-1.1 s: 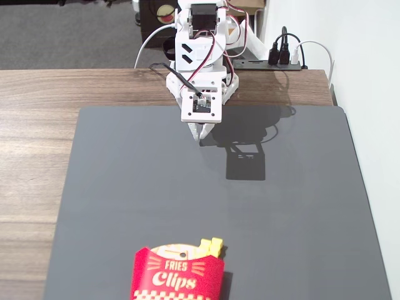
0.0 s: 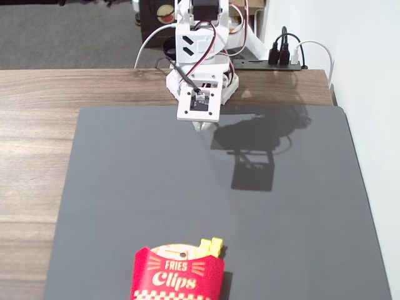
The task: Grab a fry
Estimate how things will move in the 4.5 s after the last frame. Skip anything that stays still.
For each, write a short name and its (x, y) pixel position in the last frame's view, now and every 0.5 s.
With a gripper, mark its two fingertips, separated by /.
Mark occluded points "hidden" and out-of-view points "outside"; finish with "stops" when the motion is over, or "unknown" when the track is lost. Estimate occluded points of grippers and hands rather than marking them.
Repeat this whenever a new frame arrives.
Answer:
yellow crinkle fry: (209, 270) (209, 270) (209, 270) (209, 270) (209, 270) hidden hidden hidden hidden (185, 217)
yellow crinkle fry: (197, 271) (197, 271) (197, 271) (197, 271) (197, 271) hidden hidden hidden hidden (181, 264)
gripper: (200, 130)/(201, 130) (196, 150)/(197, 150) (196, 192)/(196, 192) (203, 228)/(207, 229) (210, 235)/(246, 239) (208, 247)/(243, 252) (216, 254)/(251, 259) (216, 253)/(221, 254) (213, 241)/(219, 242) (198, 200)/(203, 200)

